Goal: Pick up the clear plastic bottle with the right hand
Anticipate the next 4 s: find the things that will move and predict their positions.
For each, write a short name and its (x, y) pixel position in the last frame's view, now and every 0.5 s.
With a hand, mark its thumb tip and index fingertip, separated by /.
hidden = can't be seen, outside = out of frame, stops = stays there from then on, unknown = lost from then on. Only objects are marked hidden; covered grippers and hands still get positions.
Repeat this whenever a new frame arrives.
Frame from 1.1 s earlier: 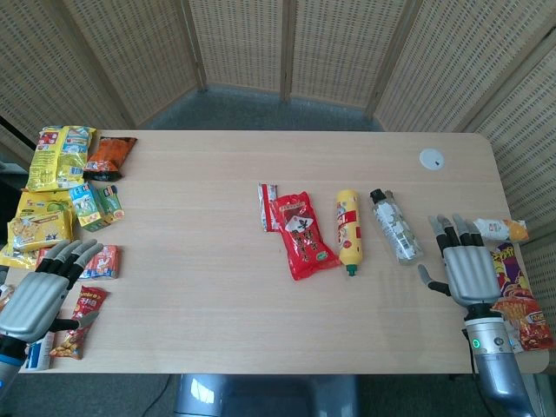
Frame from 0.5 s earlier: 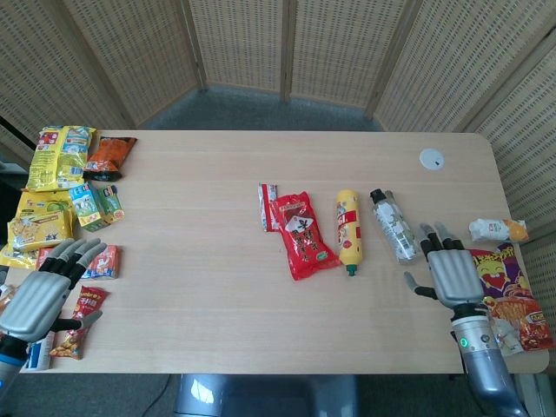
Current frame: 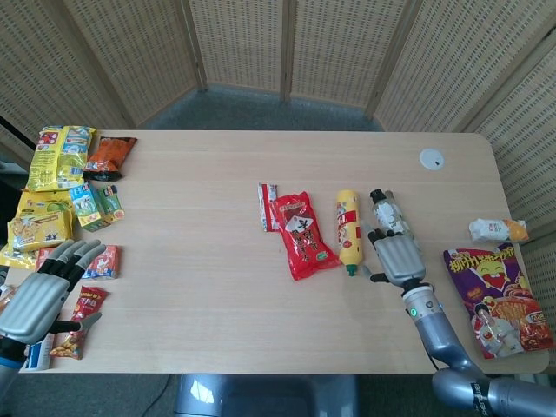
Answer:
clear plastic bottle: (396, 228) (396, 228) (396, 228) (396, 228) (384, 224) (370, 216) (362, 205) (356, 188) (350, 173)
left hand: (101, 314)/(106, 246) (101, 314)/(106, 247) (102, 317)/(106, 248) (100, 318)/(102, 248) (94, 318)/(94, 249) (89, 318)/(88, 249) (90, 320)/(90, 249) (91, 325)/(91, 254) (85, 337)/(83, 267)
right hand: (362, 267)/(364, 224) (381, 251)/(392, 205) (390, 251)/(407, 206) (387, 248)/(406, 208) (376, 245)/(393, 205) (367, 238)/(379, 197) (361, 228)/(371, 186) (355, 214)/(364, 166) (347, 201)/(357, 145)

